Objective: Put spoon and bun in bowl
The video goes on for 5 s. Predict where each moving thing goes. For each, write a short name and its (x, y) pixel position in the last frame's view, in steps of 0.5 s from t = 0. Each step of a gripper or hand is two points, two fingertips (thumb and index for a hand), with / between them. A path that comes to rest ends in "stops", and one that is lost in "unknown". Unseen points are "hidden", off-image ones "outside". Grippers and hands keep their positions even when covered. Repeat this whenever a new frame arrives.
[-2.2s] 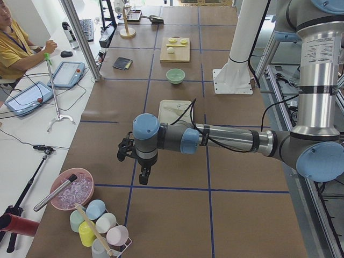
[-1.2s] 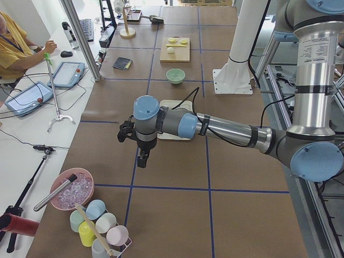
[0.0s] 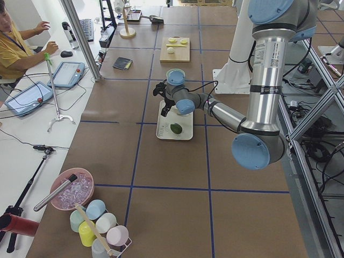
white spoon: (174, 109) (174, 109) (174, 109) (174, 109) (174, 109) (174, 108) (174, 97) (174, 86) (173, 79) (171, 76) hidden
hand on the left: (48, 29)/(50, 23) (25, 27)/(27, 20) (17, 26)/(18, 19) stops
robot's left gripper: (165, 116)/(172, 105) (167, 112)/(174, 103) (167, 113)/(173, 105) (168, 113)/(173, 106) (170, 111)/(173, 107) (171, 111)/(174, 108) (173, 108)/(175, 106) (172, 90)/(173, 89) (170, 74)/(171, 72) (169, 72)/(169, 70) (169, 75)/(170, 69)
robot's right gripper: (170, 8)/(169, 5) (170, 9)/(169, 6) (171, 10)/(169, 7) (171, 10)/(170, 7) (171, 10)/(170, 8) (171, 11)/(170, 8) (171, 11)/(170, 8) (171, 11)/(169, 8) (171, 11)/(169, 9) (171, 12)/(169, 9) (171, 15)/(169, 13)

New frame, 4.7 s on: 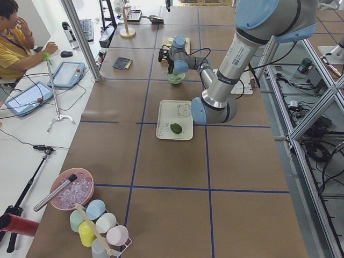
robot's left gripper: (169, 73)/(170, 69) (168, 77)/(169, 71) (165, 84)/(167, 78) (164, 84)/(167, 78) (164, 85)/(167, 78) (164, 86)/(167, 79) stops
robot's right gripper: (171, 12)/(169, 10) (170, 18)/(169, 16) (170, 36)/(170, 32) (173, 46)/(172, 42) (170, 50)/(170, 45) (171, 52)/(171, 47) (172, 53)/(172, 48) (172, 53)/(172, 51) (169, 54)/(169, 54) (172, 63)/(173, 62) (178, 71)/(179, 70)

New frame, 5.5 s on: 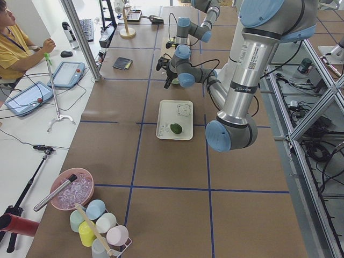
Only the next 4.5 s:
hand on the right: (51, 39)/(54, 42) (20, 18)/(25, 20) (17, 17)/(20, 17) (16, 18)/(17, 17) (16, 18)/(16, 16) (16, 18)/(16, 16) stops
robot's left gripper: (166, 87)/(169, 80) (166, 88)/(169, 81) (164, 94)/(167, 87) (154, 109)/(160, 101) (143, 137)/(151, 127) (138, 154)/(147, 141) (144, 167)/(153, 151) (150, 174)/(158, 157) (149, 176)/(157, 159) (147, 174)/(156, 157)
robot's right gripper: (178, 72)/(180, 70) (178, 72)/(180, 70) (176, 66)/(180, 63) (169, 47)/(172, 44) (168, 27)/(169, 23) (170, 15)/(169, 11) (172, 9)/(170, 4) stops

